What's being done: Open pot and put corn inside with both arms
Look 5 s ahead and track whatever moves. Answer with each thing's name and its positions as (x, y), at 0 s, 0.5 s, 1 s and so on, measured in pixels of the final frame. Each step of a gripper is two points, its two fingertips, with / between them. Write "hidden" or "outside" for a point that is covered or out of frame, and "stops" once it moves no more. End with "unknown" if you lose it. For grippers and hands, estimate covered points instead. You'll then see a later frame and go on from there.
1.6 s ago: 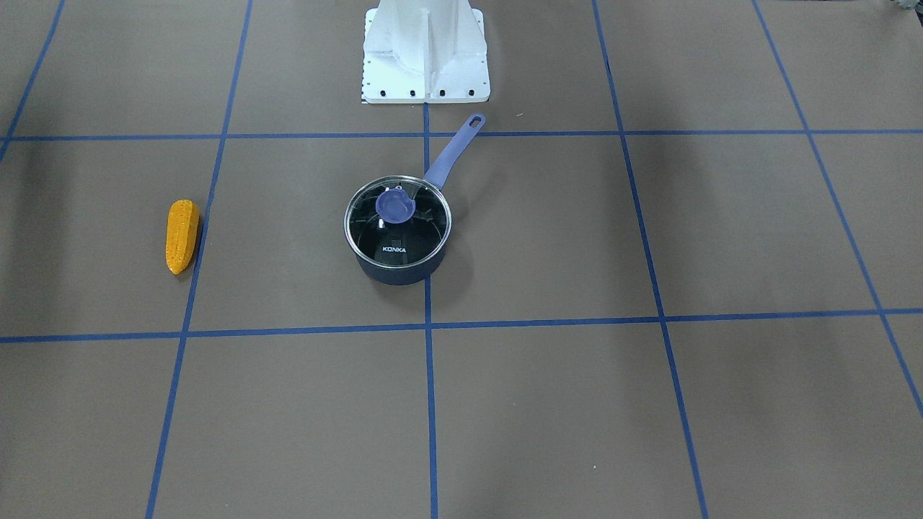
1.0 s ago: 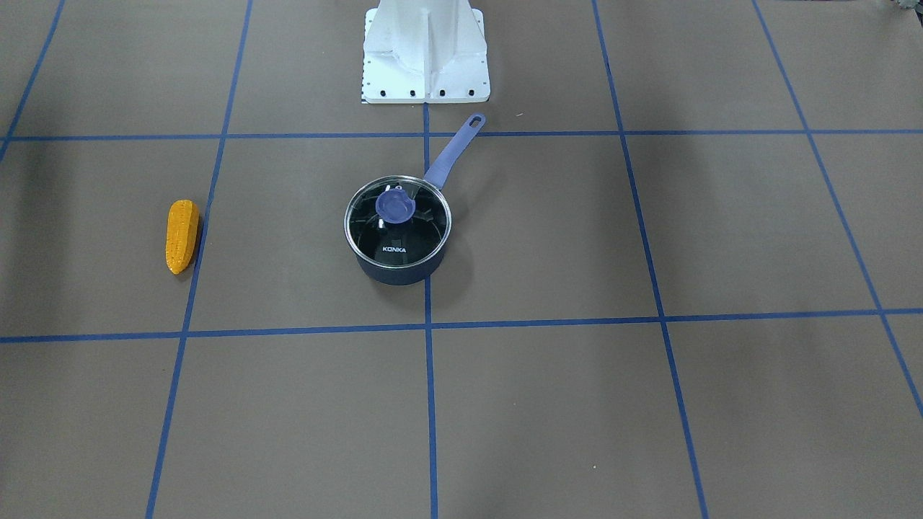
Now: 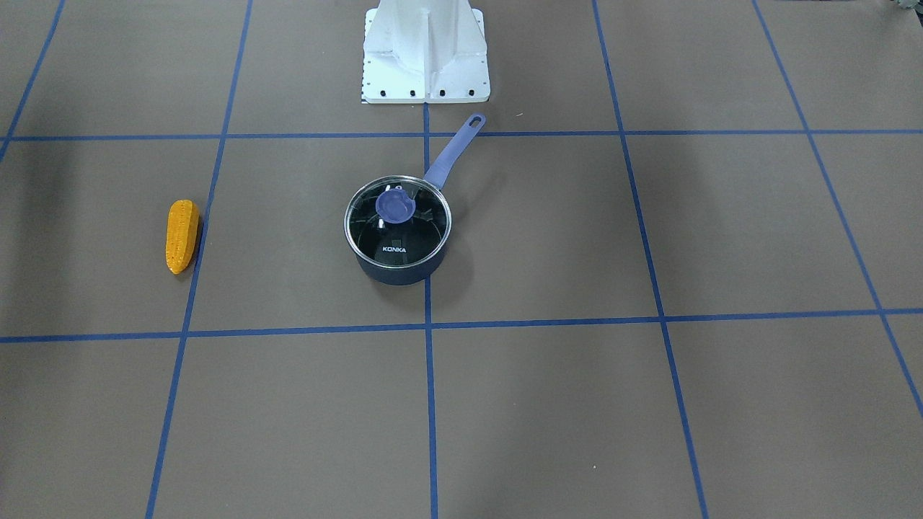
glass lid with blue knob: (398, 219) (398, 219) (398, 219) (398, 219) (398, 219) (398, 219) (398, 219) (398, 219) (398, 219) (399, 219) (426, 218)
robot's left gripper: outside outside/(912, 177) (815, 213)/(752, 191) (626, 197)/(566, 186) (508, 193)/(448, 188) (444, 196)/(386, 194) (428, 199)/(372, 197) (425, 206)/(370, 204) (421, 214)/(368, 211) (418, 217)/(370, 215) (411, 217)/(373, 214)

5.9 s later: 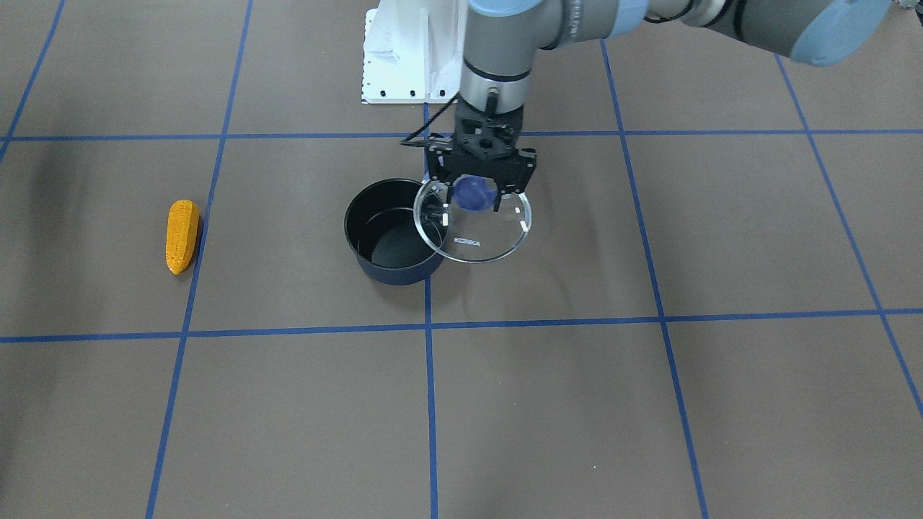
glass lid with blue knob: (473, 216) (623, 198) (772, 179) (801, 167) (785, 181) (768, 199) (763, 210) (759, 216) stops
robot's left gripper: (490, 210)/(449, 203) (695, 205)/(653, 192) (818, 181)/(779, 166) (831, 162)/(796, 149) (800, 171)/(769, 160) (788, 203)/(757, 191) (783, 213)/(752, 201) (784, 217)/(747, 203) (786, 216)/(742, 197) (864, 216)/(814, 198) outside

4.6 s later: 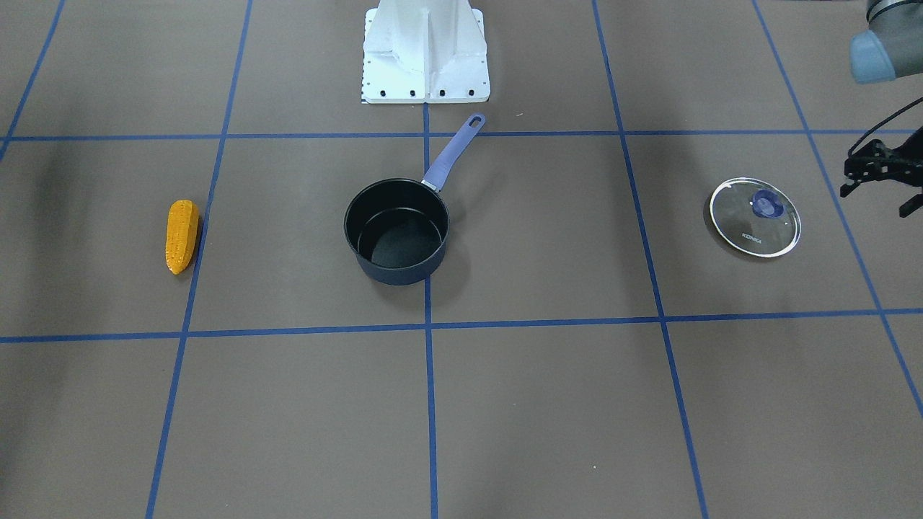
yellow corn cob: (182, 235) (182, 235) (182, 235) (182, 235) (183, 236) (190, 236) (245, 232) (301, 228) (360, 225) (395, 229) (408, 233)
robot's left gripper: (896, 213)/(842, 195) outside outside outside outside outside outside outside outside outside outside
robot's right gripper: outside outside (104, 241)/(46, 249) (196, 231)/(143, 235) (207, 231)/(158, 235) (199, 235)/(176, 238) (216, 223)/(193, 228) (304, 224)/(279, 228) (384, 224)/(359, 224) (410, 222)/(381, 221) (416, 224)/(362, 222)

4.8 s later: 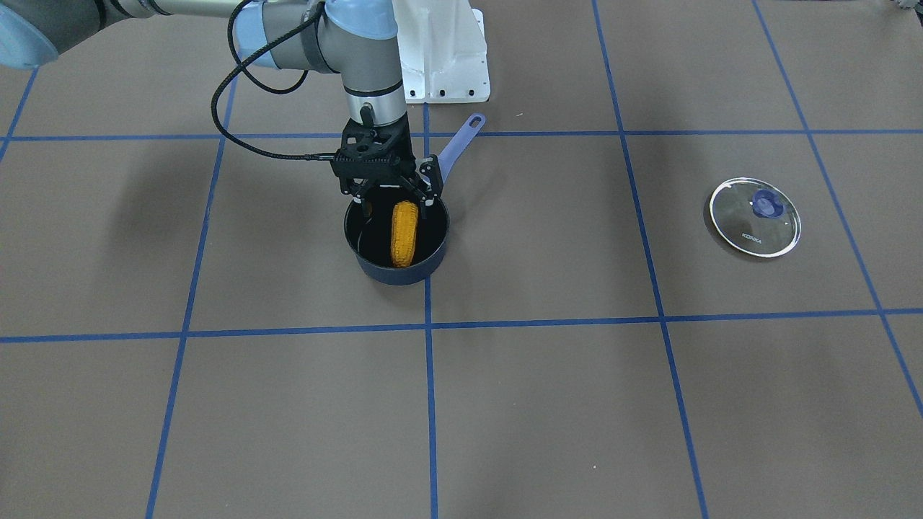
robot's right gripper: (421, 219)/(372, 217) (384, 243)/(328, 240) (221, 293)/(151, 301) outside outside outside outside outside stops

